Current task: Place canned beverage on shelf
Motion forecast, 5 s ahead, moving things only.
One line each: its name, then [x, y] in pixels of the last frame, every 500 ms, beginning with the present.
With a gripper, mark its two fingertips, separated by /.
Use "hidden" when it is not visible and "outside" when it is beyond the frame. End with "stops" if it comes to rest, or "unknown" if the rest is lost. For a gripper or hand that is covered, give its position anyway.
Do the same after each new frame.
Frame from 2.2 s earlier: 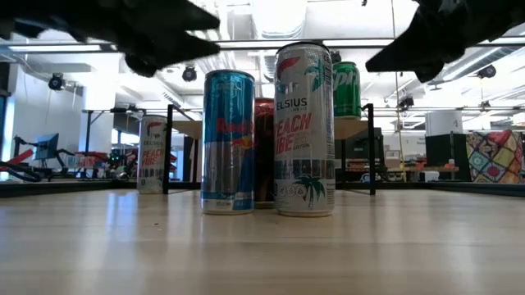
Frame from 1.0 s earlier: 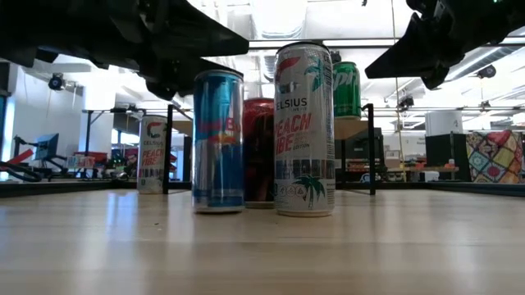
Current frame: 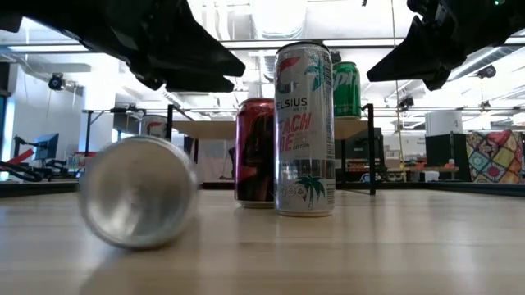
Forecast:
blue and silver Red Bull can: [140, 190] [84, 193] [64, 193] [59, 193] [59, 193] [59, 193] [59, 193] [33, 190] [11, 187] [12, 187] [31, 189]
robot's left gripper: [231, 87]/[241, 72] [232, 85]/[242, 70] [228, 88]/[242, 75] [170, 102]/[175, 83] [175, 114]/[180, 97] [178, 131]/[180, 95] [115, 142]/[139, 116] [82, 214]/[118, 203] [85, 173]/[110, 176] [11, 137]/[52, 125] outside/[66, 185]
robot's right gripper: [368, 78]/[368, 78] [368, 78]/[368, 78] [369, 81]/[369, 81] [373, 86]/[373, 86] [367, 76]/[368, 80] [369, 80]/[372, 90] [368, 74]/[372, 86] [371, 80]/[376, 92] [375, 86]/[380, 99] [373, 80]/[377, 93] [370, 71]/[373, 84]

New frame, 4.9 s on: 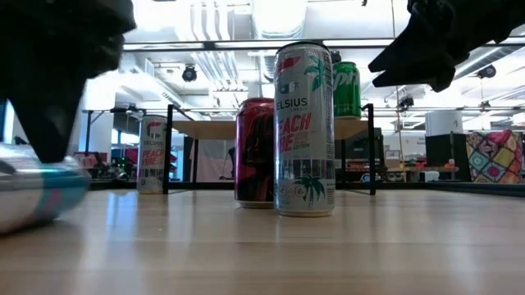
blue and silver Red Bull can: [26, 188] [48, 190] [72, 185] [133, 102] [175, 39] [196, 9] [197, 8] [190, 7] [188, 7] [192, 15] [194, 20]
robot's left gripper: outside/[54, 164] [61, 216]/[99, 222] [119, 192]/[133, 200] [183, 92]/[193, 88] [228, 2]/outside outside outside outside outside outside outside
robot's right gripper: [370, 71]/[373, 84] [376, 83]/[380, 95] [390, 74]/[391, 89] [384, 46]/[382, 65] outside outside outside outside outside outside outside

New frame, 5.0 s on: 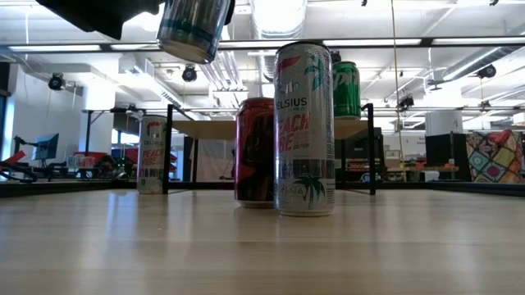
blue and silver Red Bull can: [194, 20] [192, 18] [203, 25] [209, 25] [238, 25] hidden hidden hidden hidden hidden hidden
robot's left gripper: outside outside outside outside outside [259, 32]/[270, 19] [259, 35]/[269, 24] [256, 42]/[267, 33] stops
robot's right gripper: outside outside outside outside outside [281, 1]/[283, 8] [296, 47]/[299, 53] [297, 67]/[298, 72] [296, 73]/[298, 78] [301, 66]/[303, 72] [300, 59]/[304, 66]

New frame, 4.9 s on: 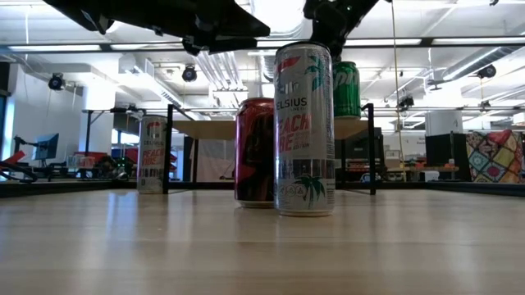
robot's left gripper: [256, 42]/[267, 32] [256, 41]/[268, 31] [254, 27]/[265, 16] [249, 31]/[263, 25] [262, 55]/[272, 49] [290, 89]/[293, 88] [292, 102]/[293, 102] [294, 100]/[296, 99] [297, 96]/[298, 95] [296, 96]/[298, 95] [286, 111]/[288, 110]
robot's right gripper: [301, 61]/[304, 69] [303, 40]/[308, 49] [320, 29]/[324, 39] [331, 18]/[334, 29] [347, 51]/[352, 58] [372, 82]/[372, 83] [389, 74]/[389, 74] [389, 79]/[389, 79] stops

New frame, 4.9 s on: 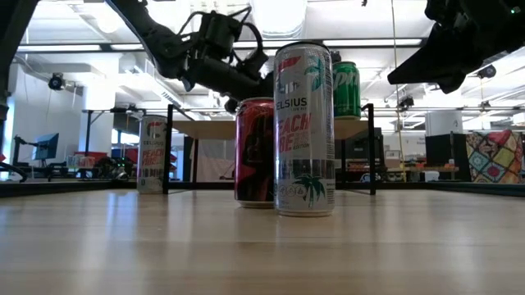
white Celsius Peach Vibe can: [304, 129] [304, 129] [304, 129] [304, 129] [310, 130] [320, 130] [331, 130] [311, 101] [291, 72] [274, 54] [265, 77]
dark red cola can: [262, 153] [262, 153] [262, 153] [262, 153] [262, 153] [262, 153] [262, 153] [253, 154] [245, 154] [239, 154] [239, 154]
robot's left gripper: [287, 107]/[289, 107] [291, 118]/[293, 117] [274, 119]/[276, 119] [243, 92]/[245, 91] [239, 66]/[239, 45] [303, 74]/[313, 53] [320, 77]/[333, 46] [341, 87]/[360, 65] [324, 58]/[334, 40] [280, 17]/[287, 3] [267, 51]/[273, 45]
robot's right gripper: [389, 80]/[389, 81] [389, 80]/[389, 80] [389, 81]/[389, 81] [393, 91]/[392, 91] [384, 92]/[383, 96] [375, 81]/[380, 96] [376, 78]/[381, 94] [377, 80]/[382, 95] [377, 80]/[383, 97] [375, 83]/[382, 100] [382, 103]/[390, 114]

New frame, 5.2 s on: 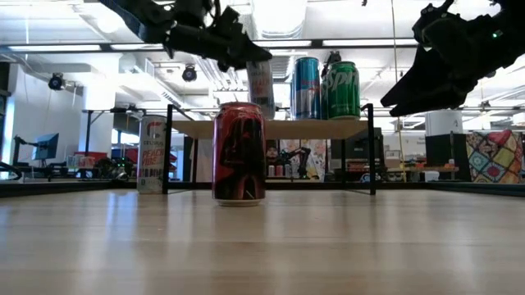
white Celsius Peach Vibe can: [261, 87] [266, 91] [272, 95] stops
robot's left gripper: [266, 60]/[270, 55] [285, 75]/[289, 70] [278, 82]/[283, 77] [278, 84]/[284, 77] [262, 69]/[269, 61] [226, 58]/[234, 50] [183, 59]/[190, 49] [152, 97]/[162, 93] [139, 119]/[151, 121] [148, 130]/[158, 131] [153, 138]/[160, 139]
robot's right gripper: [383, 105]/[391, 115] [389, 115]/[397, 123] [393, 120]/[402, 127] [392, 119]/[401, 126] [394, 121]/[402, 127] [394, 121]/[402, 127] [391, 117]/[399, 124] stops

